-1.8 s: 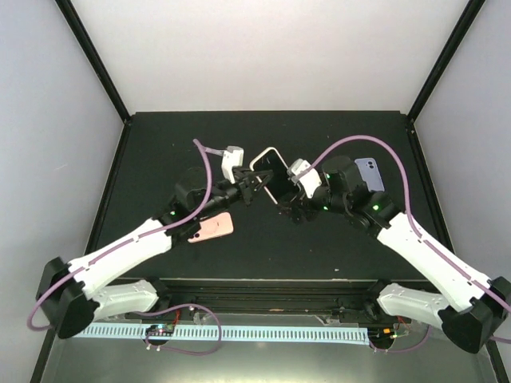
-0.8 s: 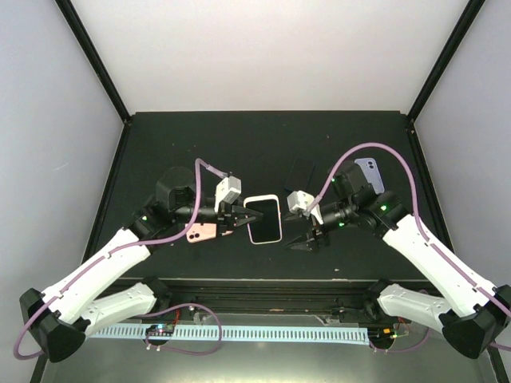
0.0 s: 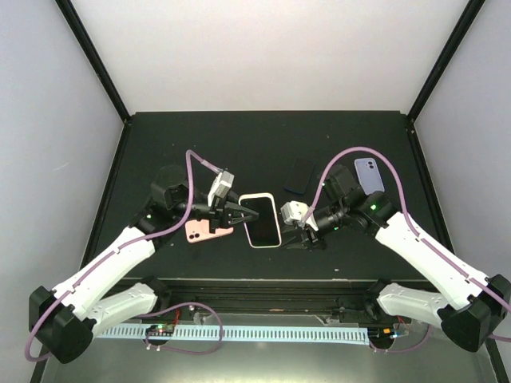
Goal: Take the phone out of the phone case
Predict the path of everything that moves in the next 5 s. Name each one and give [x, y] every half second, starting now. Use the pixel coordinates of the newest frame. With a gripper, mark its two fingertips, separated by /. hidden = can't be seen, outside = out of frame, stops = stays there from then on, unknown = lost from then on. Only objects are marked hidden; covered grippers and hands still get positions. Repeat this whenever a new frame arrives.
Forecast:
beige phone case: [260, 220] [261, 222] [260, 223] [258, 220] [254, 213] [253, 212] [253, 211] [253, 212] [253, 213] [253, 212] [254, 209]
teal phone: [260, 220] [261, 222] [260, 223] [258, 220] [254, 213] [253, 212] [253, 212] [253, 213] [253, 214] [253, 213] [254, 210]
robot's left gripper: [257, 212]/[257, 215] [258, 214]/[258, 216] [258, 214]/[258, 216] [258, 216]/[257, 218] [250, 204]/[250, 206] stops
robot's right gripper: [281, 248]/[277, 235] [281, 249]/[279, 240] [281, 246]/[280, 242] [276, 231]/[276, 230] [281, 244]/[278, 225] [278, 241]/[276, 227] [274, 238]/[273, 229] [275, 237]/[274, 233] [276, 236]/[275, 232] [276, 231]/[275, 228] [275, 227]/[275, 218]

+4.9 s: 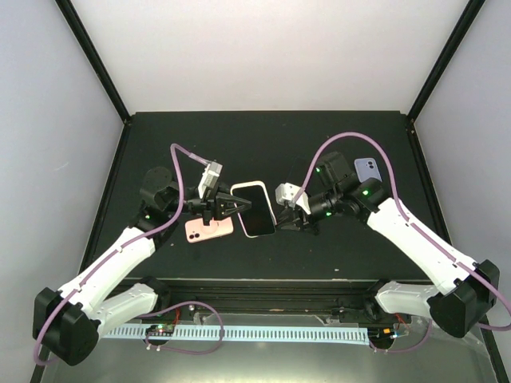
beige phone case: [254, 209] [252, 206] [252, 203] [252, 205] [254, 202] [262, 203] [282, 200] [296, 211] [296, 216] [291, 217] [292, 216]
teal phone: [254, 210] [252, 207] [252, 204] [252, 207] [254, 203] [261, 204] [281, 200] [295, 211] [295, 216] stops
robot's left gripper: [251, 203]/[251, 205] [250, 201]/[250, 203] [250, 197]/[249, 199] [250, 201]/[249, 203] [249, 194]/[249, 196] [246, 174]/[253, 185] [226, 175]/[242, 181] [260, 209]/[277, 223] [278, 221]/[294, 239] [286, 223]/[300, 241] [292, 218]/[302, 231]
robot's right gripper: [276, 227]/[275, 220] [273, 222]/[275, 205] [269, 214]/[273, 192] [267, 217]/[265, 200] [265, 210]/[265, 207] [272, 215]/[272, 214] [291, 211]/[291, 211] [303, 225]/[304, 225] [301, 226]/[302, 226] stops

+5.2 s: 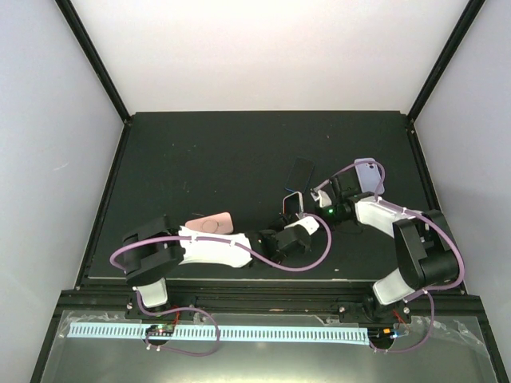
beige phone case: [294, 215] [294, 211] [295, 210] [294, 211] [290, 211] [287, 208] [297, 200] [322, 179] [339, 171] [343, 177] [343, 178]
teal phone: [293, 215] [294, 211] [294, 210] [293, 211] [290, 211] [284, 209] [268, 200] [259, 200] [259, 204] [256, 205] [257, 198]
robot's left gripper: [288, 217]/[300, 232] [293, 216]/[303, 230] [293, 217]/[301, 230] [289, 214]/[298, 228] [293, 222]/[294, 224] [287, 219]/[288, 220] [257, 201]/[258, 202] [251, 208]/[252, 209] stops
robot's right gripper: [299, 224]/[300, 224] [301, 220]/[301, 221] [301, 222]/[302, 222] [298, 222]/[299, 223] [296, 221]/[296, 221] [292, 218]/[293, 219] [305, 218]/[305, 219] [337, 178]/[338, 178] [347, 181]/[348, 181] [350, 182]/[352, 182] [354, 171]/[366, 169]

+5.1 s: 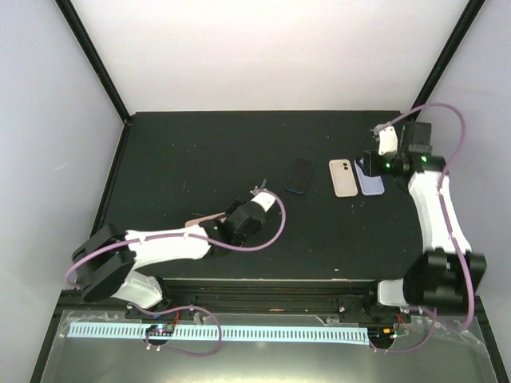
teal phone: [259, 194] [270, 186] [265, 175] [269, 177] stops
pink-cased phone: [209, 226] hidden [209, 227] [209, 227] [209, 227] [209, 227] [214, 227] [243, 229] [251, 230] stops
robot's left gripper: [255, 200]/[255, 200] [273, 189]/[274, 190] [270, 175]/[272, 182] [272, 177]/[281, 198] [218, 184]/[246, 192] [178, 222]/[202, 210] [191, 225]/[212, 214] [227, 223]/[248, 221] [201, 175]/[230, 181] [171, 183]/[202, 187] [169, 183]/[201, 186]
robot's right gripper: [357, 162]/[370, 160] [351, 188]/[366, 184] [352, 186]/[368, 181] [351, 186]/[367, 181] [350, 187]/[365, 182] [349, 187]/[364, 182] [349, 187]/[364, 182] [348, 188]/[363, 182] [318, 192]/[329, 178] [274, 222]/[279, 200] [262, 243]/[264, 217]

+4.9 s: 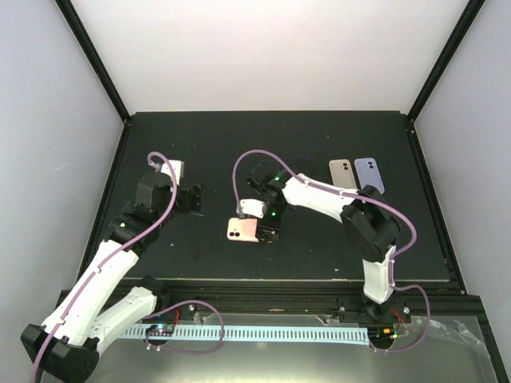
pink-cased phone: [251, 230] [251, 230] [251, 230] [252, 230] [261, 233] [293, 236] [301, 254] [298, 264] [299, 265] [293, 260] [275, 251]
robot's left gripper: [169, 183]/[201, 186] [169, 183]/[201, 186] [169, 183]/[200, 186] [166, 182]/[198, 185] [162, 182]/[194, 184] [209, 189]/[226, 202] [263, 255]/[262, 274] [280, 261]/[276, 273] [281, 268]/[280, 271] [276, 262]/[275, 265] [256, 249]/[256, 252]
robot's right gripper: [262, 242]/[265, 216] [256, 239]/[258, 213] [251, 242]/[252, 218] [250, 243]/[251, 220] [256, 243]/[256, 223] [292, 238]/[291, 215] [305, 268]/[299, 247] [299, 276]/[292, 255] [301, 278]/[293, 259] [300, 270]/[289, 242] [298, 261]/[294, 239]

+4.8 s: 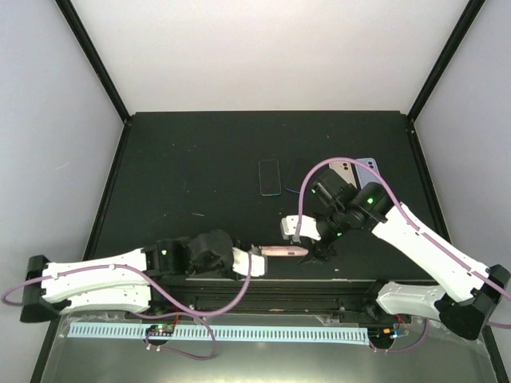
pink-cased phone: [279, 251] [270, 251] [275, 250] [272, 248] [270, 247] [276, 230] [274, 214] [274, 214] [267, 209] [264, 210] [265, 217]
robot's left gripper: [260, 251]/[260, 254] [257, 250]/[257, 253] [257, 249]/[257, 252] [256, 247]/[257, 250] [256, 244]/[256, 247] [230, 190]/[250, 212] [254, 205]/[262, 216] [265, 206]/[267, 211] [259, 198]/[260, 200] [258, 201]/[259, 204] [263, 210]/[262, 212]
robot's right gripper: [300, 265]/[294, 238] [293, 251]/[291, 236] [298, 256]/[295, 238] [298, 248]/[296, 238] [297, 245]/[297, 243] [299, 223]/[300, 220] [295, 220]/[295, 218] [295, 225]/[294, 223] [298, 235]/[295, 217] [294, 245]/[290, 224] [287, 249]/[283, 235]

